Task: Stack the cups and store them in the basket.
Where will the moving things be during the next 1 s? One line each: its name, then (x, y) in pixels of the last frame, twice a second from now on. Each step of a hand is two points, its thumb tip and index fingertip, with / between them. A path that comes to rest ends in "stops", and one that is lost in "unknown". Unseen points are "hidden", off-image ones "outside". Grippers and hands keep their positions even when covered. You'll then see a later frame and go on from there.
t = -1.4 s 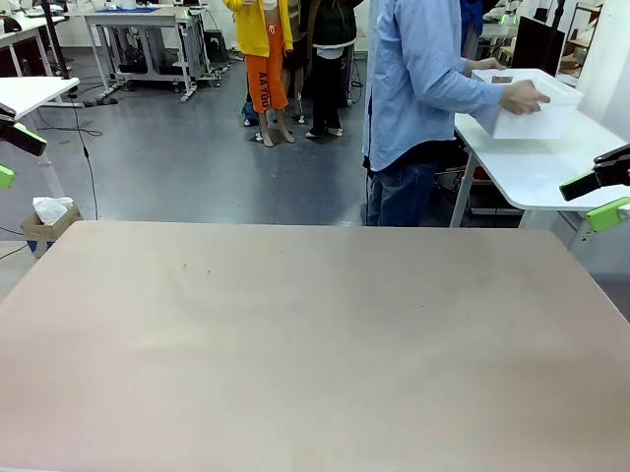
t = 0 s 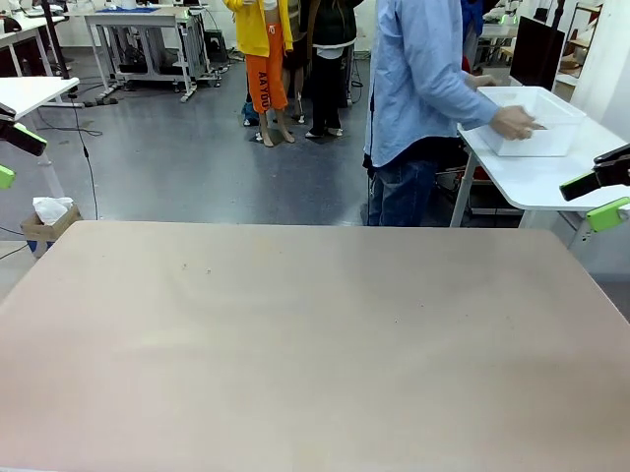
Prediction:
hand on the right: (544, 128)/(532, 136) (430, 173)/(420, 177) (399, 185)/(392, 192)

